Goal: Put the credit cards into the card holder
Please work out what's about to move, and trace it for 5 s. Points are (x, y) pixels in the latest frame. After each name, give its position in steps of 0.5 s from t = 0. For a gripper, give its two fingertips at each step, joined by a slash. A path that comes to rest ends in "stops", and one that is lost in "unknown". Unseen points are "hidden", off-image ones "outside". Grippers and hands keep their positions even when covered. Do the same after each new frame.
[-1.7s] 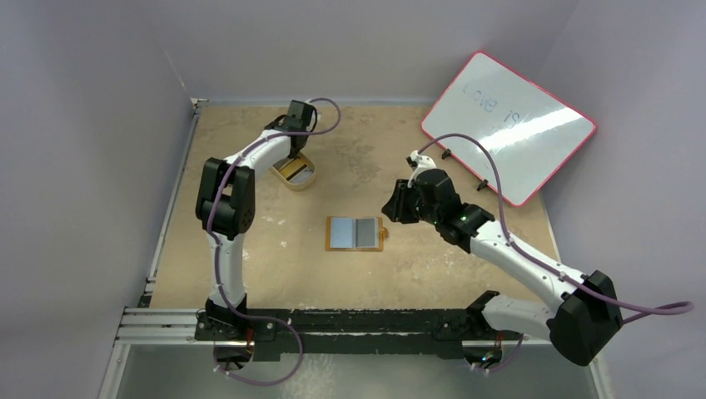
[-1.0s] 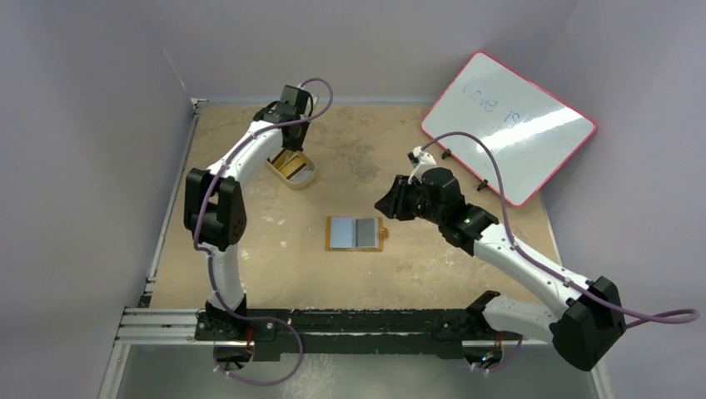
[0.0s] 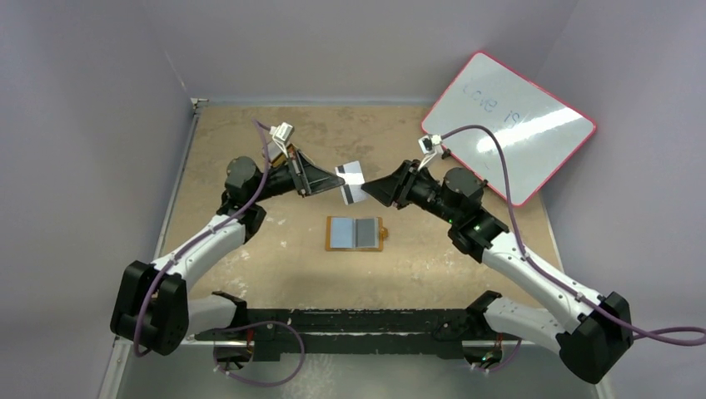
silver card with black stripe: (352, 183) (359, 194) (362, 212) (363, 229) (365, 230) (365, 229) (366, 228) (363, 227) stops
robot's left gripper: (344, 180)/(344, 180) (349, 191)/(351, 191) (324, 208)/(331, 205) (322, 235)/(327, 234) (326, 240)/(329, 239) (331, 238)/(333, 237) (331, 237)/(334, 236) (335, 236)/(337, 235) stops
robot's right gripper: (363, 184)/(369, 183) (364, 188)/(364, 188) (366, 211)/(366, 211) (365, 222)/(365, 222) (365, 227)/(365, 227) (363, 225)/(363, 225) (367, 224)/(367, 224) (363, 222)/(363, 222) (361, 227)/(365, 228) (367, 223)/(375, 225) (357, 226)/(364, 228)

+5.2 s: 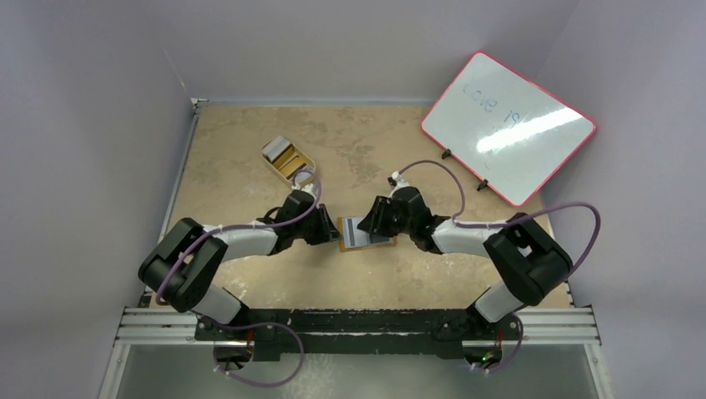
gold card with black stripe: (291, 168) hidden hidden (291, 168) (291, 167) (289, 167) (288, 166) hidden hidden (340, 172) (362, 205)
robot's left gripper: (336, 237)/(340, 235) (304, 179)/(326, 179) (266, 144)/(288, 150) (265, 142)/(286, 153) (263, 146)/(281, 157) (265, 144)/(278, 153) (270, 146)/(275, 150) (277, 147)/(277, 148) (296, 151)/(297, 151) (334, 176)/(334, 175) (355, 210)/(355, 210)
robot's right gripper: (358, 226)/(365, 227) (367, 213)/(376, 213) (371, 211)/(380, 211) (370, 214)/(379, 214) (370, 215)/(379, 215) (370, 216)/(379, 216) (370, 216)/(379, 215) (370, 216)/(379, 215) (380, 213)/(390, 213) (390, 217)/(400, 218) (390, 220)/(399, 221)

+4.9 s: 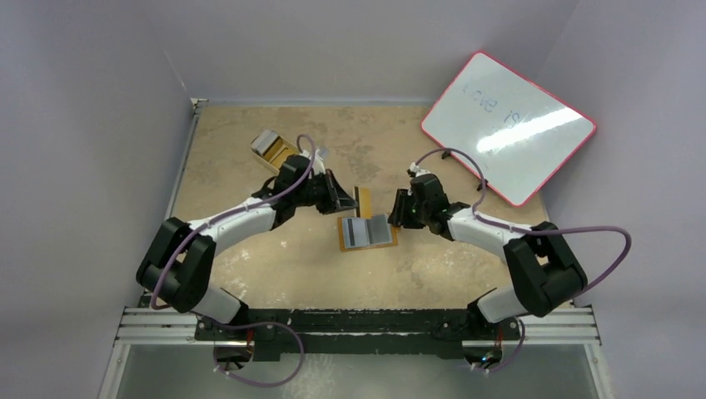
gold card with black stripe: (363, 202) (358, 226) (360, 230) (363, 231) (367, 231) (368, 231) (368, 231) (371, 231) (375, 233) stops
robot's left gripper: (357, 204)/(357, 204) (353, 228)/(353, 227) (354, 233)/(354, 232) (354, 235)/(354, 234) (360, 234)/(361, 234) (362, 234)/(366, 232) (357, 232)/(363, 230) (363, 233)/(370, 231) (369, 233)/(376, 231) (357, 223)/(372, 221) (303, 166)/(327, 167)

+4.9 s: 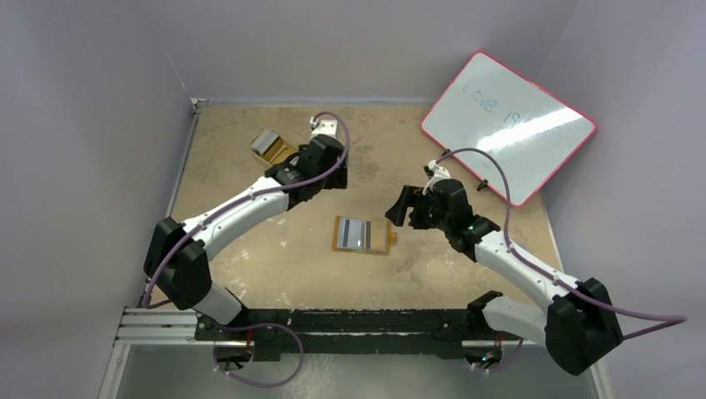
gold card with black stripe: (282, 158) (282, 158) (282, 158) (282, 158) (282, 158) (282, 157) (281, 156) (280, 155) (277, 152) (277, 150) (311, 187)
robot's left gripper: (318, 173)/(341, 175) (265, 135)/(288, 139) (258, 136)/(279, 143) (257, 140)/(276, 147) (258, 141)/(272, 148) (260, 141)/(268, 145) (261, 140)/(267, 143) (262, 139)/(265, 140) (266, 138)/(267, 138) (279, 138)/(280, 138) (312, 186)/(313, 186)
robot's right gripper: (387, 213)/(408, 214) (386, 209)/(408, 209) (385, 209)/(407, 208) (385, 209)/(407, 208) (385, 209)/(407, 208) (385, 209)/(407, 208) (385, 210)/(407, 209) (385, 210)/(407, 209) (384, 207)/(406, 206) (381, 207)/(401, 209) (363, 226)/(383, 227)

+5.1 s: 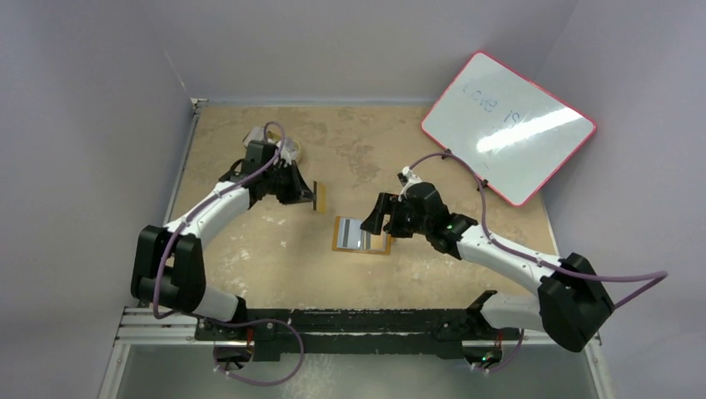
gold card with black stripe: (320, 196) (326, 216) (332, 228) (336, 235) (336, 234) (337, 232) (347, 228) (363, 228) stops
robot's left gripper: (315, 198)/(316, 197) (322, 217)/(323, 216) (330, 233)/(330, 233) (329, 236)/(329, 235) (326, 233)/(327, 233) (331, 231)/(332, 231) (340, 225)/(340, 225) (359, 230)/(360, 229) (351, 236)/(352, 236) (352, 235)/(353, 234) (353, 230)/(354, 230)
robot's right gripper: (362, 226)/(382, 227) (361, 227)/(381, 228) (361, 228)/(381, 229) (362, 228)/(383, 228) (363, 227)/(383, 228) (369, 228)/(390, 229) (375, 234)/(396, 235) (377, 224)/(397, 225) (376, 231)/(383, 232) (378, 238)/(382, 238) (382, 236)/(385, 236)

